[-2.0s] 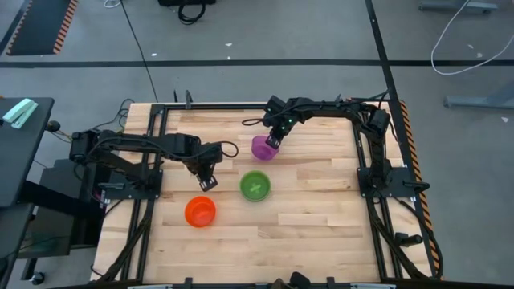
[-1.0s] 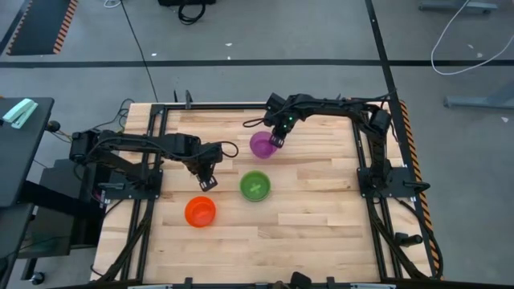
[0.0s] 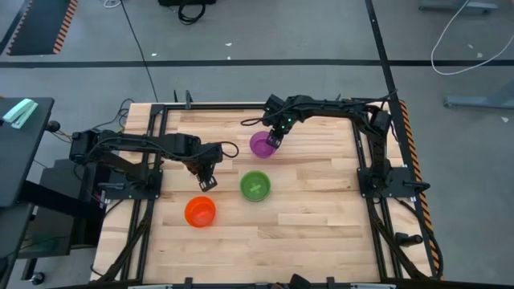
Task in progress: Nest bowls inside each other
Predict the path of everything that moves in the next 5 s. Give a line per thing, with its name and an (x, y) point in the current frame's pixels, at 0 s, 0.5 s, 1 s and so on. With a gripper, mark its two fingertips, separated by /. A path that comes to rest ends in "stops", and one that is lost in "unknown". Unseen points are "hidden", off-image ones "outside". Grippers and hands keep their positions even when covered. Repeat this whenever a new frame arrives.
purple bowl: (263, 145) (263, 145) (263, 145) (267, 147) (271, 149) (263, 153) (260, 166) (258, 180) (259, 183) stops
robot's left gripper: (208, 172)/(210, 175) (208, 172)/(210, 175) (208, 172)/(210, 175) (208, 177)/(209, 180) (208, 183)/(209, 186) (194, 193)/(196, 196) (195, 200)/(197, 204) (195, 200)/(198, 205) (192, 196)/(195, 200) (192, 199)/(196, 203) (194, 202)/(196, 204)
robot's right gripper: (272, 139)/(274, 136) (272, 138)/(274, 135) (271, 141)/(273, 137) (273, 137)/(273, 136) (276, 138)/(276, 138) (266, 139)/(266, 139) (262, 156)/(262, 156) (258, 165)/(258, 165) (259, 168)/(259, 168) stops

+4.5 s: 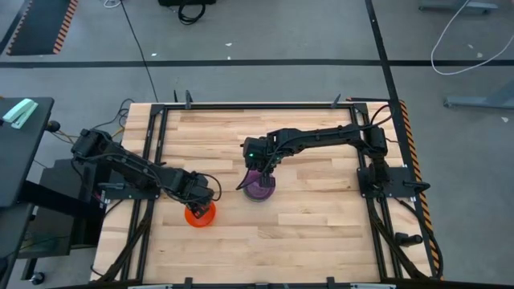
orange bowl: (200, 212) (202, 210) (204, 208) (211, 199) (223, 189) (239, 177) (252, 179) (255, 180) stops
robot's left gripper: (192, 199)/(196, 203) (194, 202)/(196, 204) (199, 198)/(199, 198) (205, 187)/(205, 187) (218, 178)/(218, 178) (233, 161)/(233, 161) (248, 168)/(248, 168) (249, 166)/(249, 166) (249, 169)/(249, 169) (248, 168)/(249, 170) (244, 159)/(246, 163)
robot's right gripper: (260, 170)/(260, 170) (260, 171)/(260, 170) (258, 170)/(258, 166) (272, 157)/(272, 155) (275, 156)/(275, 156) (294, 159)/(294, 159) (295, 181)/(295, 181) (296, 188)/(296, 188) stops

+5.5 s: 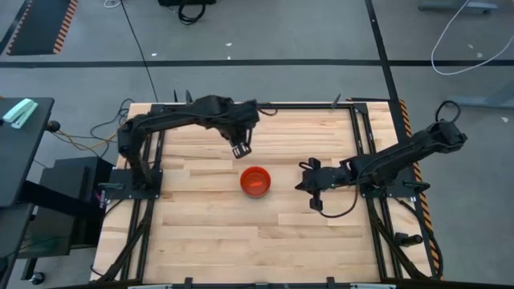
robot's left gripper: (240, 137)/(241, 141) (231, 131)/(233, 135) (217, 139)/(219, 143) (213, 143)/(214, 148) (194, 140)/(195, 144) (195, 141)/(195, 145) (193, 147)/(193, 151) (179, 144)/(179, 148) (178, 144)/(178, 148) (179, 150)/(178, 154) (181, 151)/(180, 155)
robot's right gripper: (295, 188)/(295, 188) (302, 192)/(302, 192) (311, 189)/(311, 189) (323, 185)/(323, 183) (337, 192)/(336, 191) (357, 180)/(356, 179) (358, 177)/(357, 176) (361, 174)/(360, 173) (374, 169)/(373, 168) (378, 166)/(377, 165) (367, 171)/(366, 170)

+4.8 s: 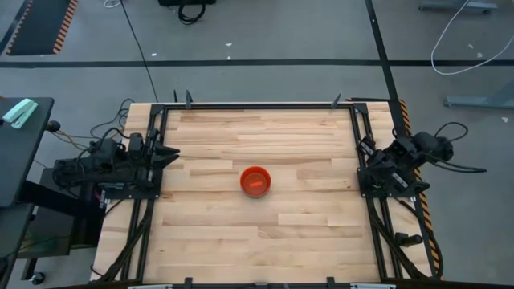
robot's left gripper: (180, 151)/(179, 155) (187, 154)/(187, 159) (194, 159)/(194, 163) (198, 164)/(198, 167) stops
robot's right gripper: (369, 169)/(368, 168) (363, 175)/(362, 174) (357, 179)/(356, 178) (341, 189)/(340, 188) (326, 186)/(326, 185) (326, 186)/(325, 185) (319, 172)/(319, 171) (316, 157)/(316, 156) (314, 159)/(314, 158) (313, 158)/(313, 157) (313, 150)/(313, 149)

